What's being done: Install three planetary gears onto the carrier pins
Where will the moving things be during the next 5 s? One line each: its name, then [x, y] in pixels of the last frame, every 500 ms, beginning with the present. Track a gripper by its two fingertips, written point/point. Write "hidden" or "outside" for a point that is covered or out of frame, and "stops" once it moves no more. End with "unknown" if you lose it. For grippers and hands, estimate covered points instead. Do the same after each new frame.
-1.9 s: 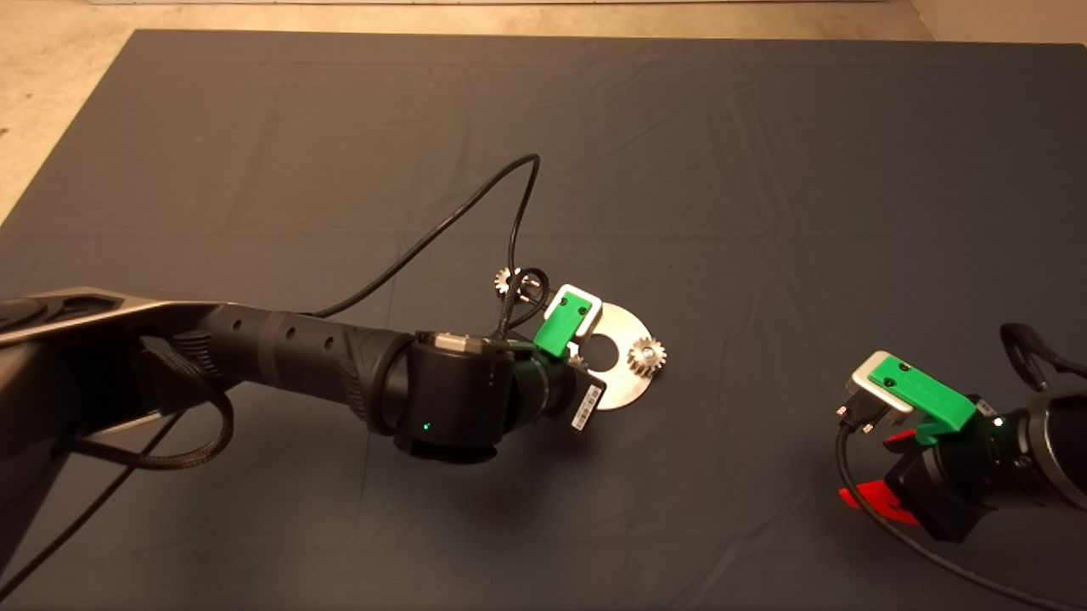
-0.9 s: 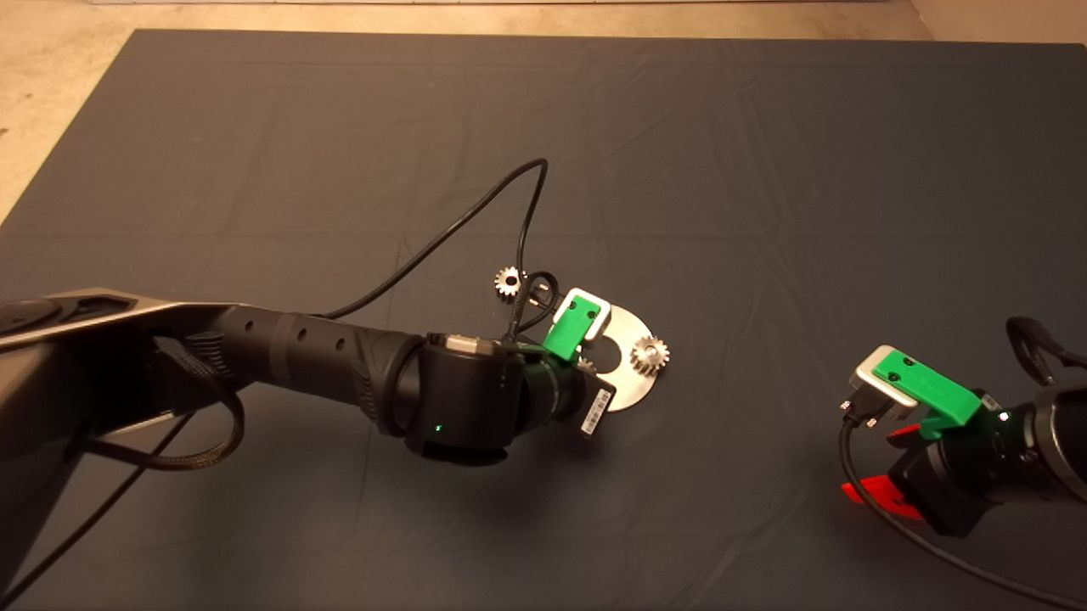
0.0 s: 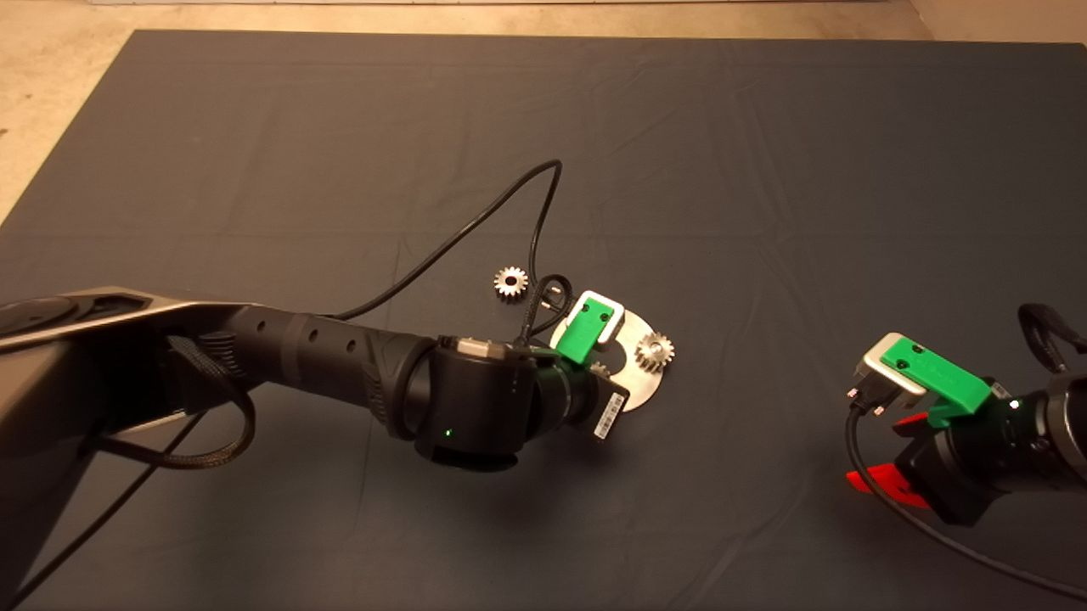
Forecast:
small silver gear: [593, 378] [596, 380] [599, 382] [603, 385] [607, 389] stops
robot's left gripper: [586, 379]/[602, 388] [588, 385]/[605, 394] [591, 388]/[608, 397] [597, 394]/[614, 403] [600, 400]/[616, 412] [601, 399]/[615, 413] [601, 403]/[614, 418] stops
robot's right gripper: [857, 476]/[896, 435] [862, 470]/[902, 429] [864, 466]/[905, 425] [868, 458]/[909, 417] [869, 457]/[911, 415] [873, 449]/[915, 407] stops

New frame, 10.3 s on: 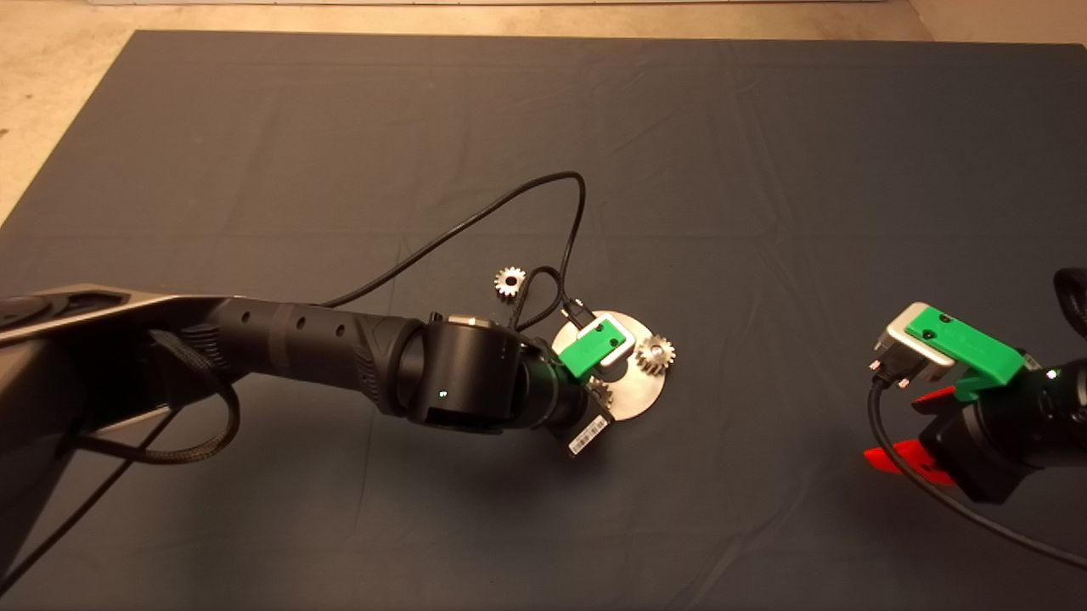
robot's left gripper: [576, 390]/[599, 414] [551, 376]/[575, 403] [542, 379]/[572, 412] [504, 363]/[536, 395] [458, 351]/[489, 382] [443, 334]/[477, 363] [449, 325]/[484, 352] [455, 310]/[496, 340] [474, 303]/[515, 330] [478, 295]/[518, 320] [478, 284]/[518, 305]
robot's right gripper: [874, 455]/[916, 412] [863, 457]/[902, 413] [863, 457]/[903, 413] [862, 458]/[902, 413] [852, 460]/[890, 415] [854, 460]/[892, 414] [851, 461]/[889, 415] [852, 462]/[890, 416] [854, 464]/[892, 418] [858, 471]/[895, 424] [849, 477]/[884, 428]

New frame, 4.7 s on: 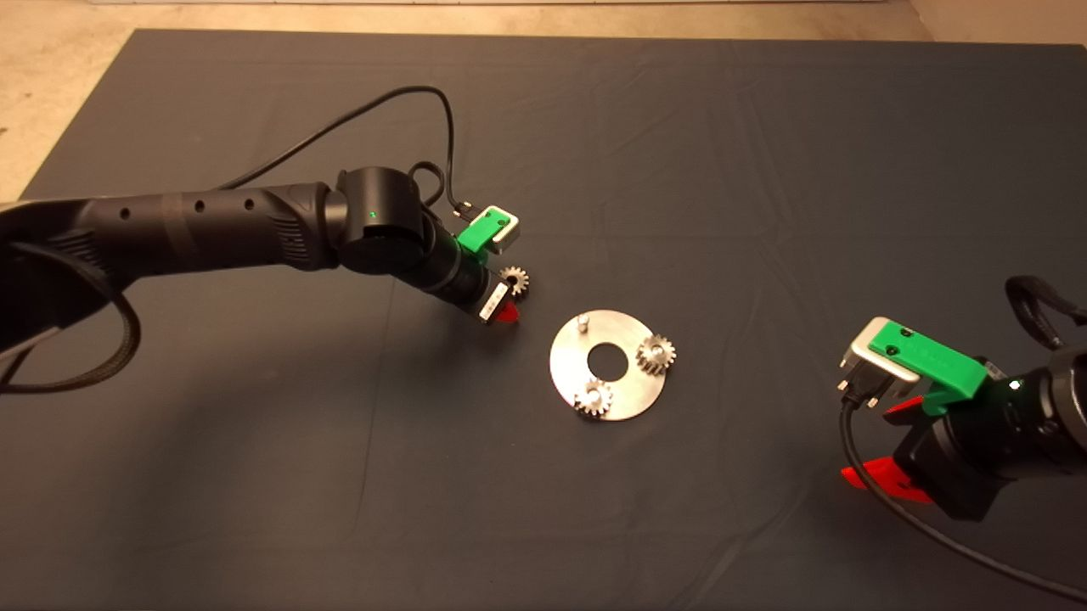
robot's left gripper: [470, 290]/[510, 313] [475, 280]/[515, 300] [488, 273]/[527, 292] [493, 273]/[532, 291] [494, 275]/[533, 293] [499, 284]/[538, 302] [500, 283]/[536, 300] [502, 282]/[533, 299] [502, 283]/[528, 297] stops
robot's right gripper: [851, 473]/[887, 425] [849, 479]/[883, 429] [846, 477]/[880, 425] [850, 473]/[882, 419] [851, 470]/[884, 416] [846, 471]/[878, 416] [839, 472]/[871, 417] [838, 469]/[870, 414] [835, 459]/[867, 404] [836, 451]/[870, 395] [842, 447]/[876, 391]

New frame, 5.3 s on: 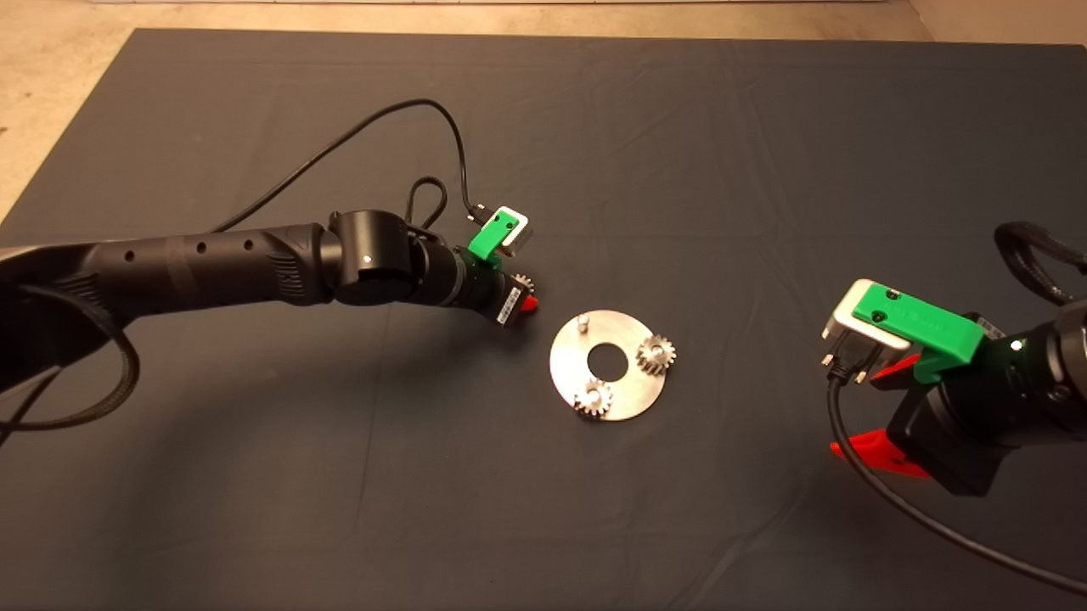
small silver gear: [518, 290] [515, 295] [511, 301] [508, 305] hidden hidden hidden hidden hidden hidden [605, 290]
robot's left gripper: [512, 294]/[529, 304] [515, 297]/[528, 305] [512, 312]/[524, 321] [501, 305]/[513, 313] [516, 275]/[529, 283] [528, 277]/[541, 286] [531, 281]/[544, 288] [533, 282]/[546, 290] [553, 287]/[566, 294] [582, 281]/[596, 289] [601, 283]/[615, 292]
robot's right gripper: [842, 447]/[876, 391] [845, 448]/[879, 391] [848, 451]/[882, 394] [845, 453]/[879, 395] [844, 454]/[876, 397] [843, 456]/[876, 397] [883, 450]/[922, 400] [916, 508]/[957, 464] [923, 571]/[960, 527] [929, 584]/[967, 539] [931, 587]/[967, 541]

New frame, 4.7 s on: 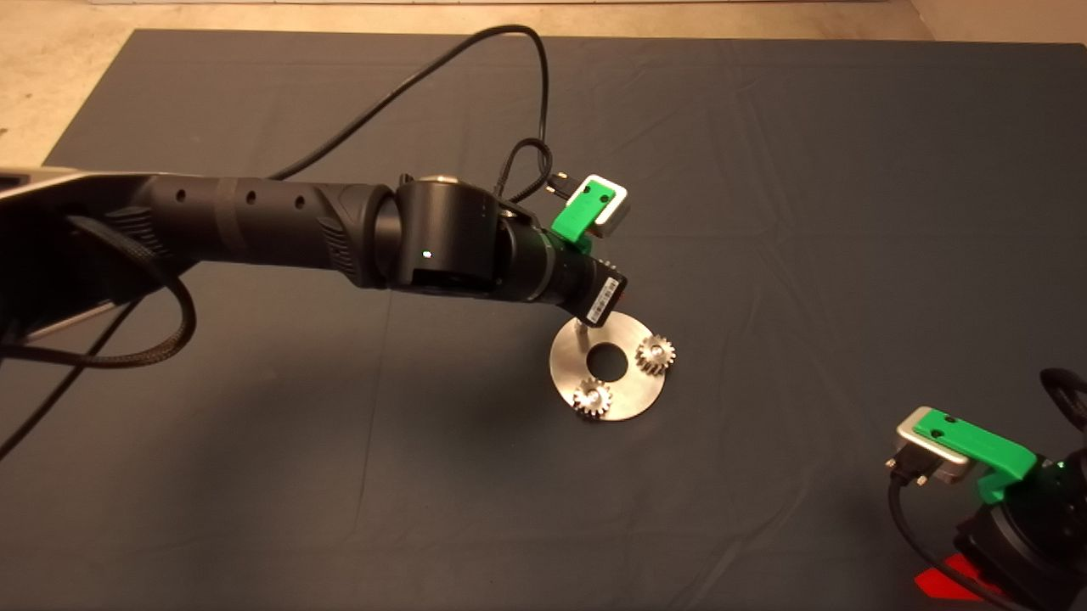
small silver gear: [600, 277] [607, 297] [610, 307] [614, 321] [613, 323] [602, 312] [591, 305] [588, 304] [586, 307] stops
robot's left gripper: [594, 280]/[609, 288] [601, 300]/[616, 309] [605, 307]/[619, 316] [610, 323]/[624, 333] [609, 323]/[622, 333] [596, 314]/[608, 325] [584, 307]/[595, 318] [585, 307]/[596, 318] [585, 314]/[596, 325] stops

